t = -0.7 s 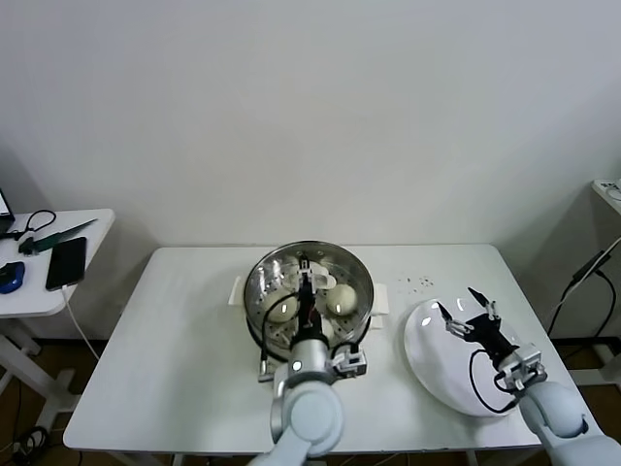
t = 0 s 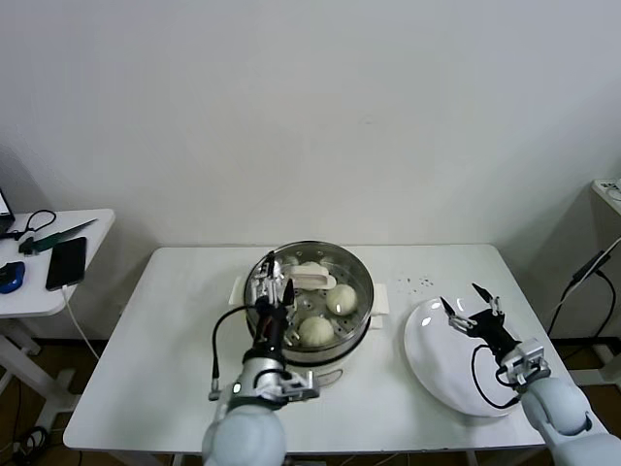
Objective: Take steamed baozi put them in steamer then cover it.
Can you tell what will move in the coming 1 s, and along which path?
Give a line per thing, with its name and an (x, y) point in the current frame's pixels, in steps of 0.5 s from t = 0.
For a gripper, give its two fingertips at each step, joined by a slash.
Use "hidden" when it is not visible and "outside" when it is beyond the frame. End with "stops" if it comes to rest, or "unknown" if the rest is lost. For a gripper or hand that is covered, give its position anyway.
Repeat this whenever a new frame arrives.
robot's left gripper: (273, 252)/(292, 279) (209, 266)/(248, 285) (142, 316)/(189, 319)
robot's right gripper: (473, 288)/(440, 301) (476, 286)/(442, 299) (479, 300)/(443, 311)

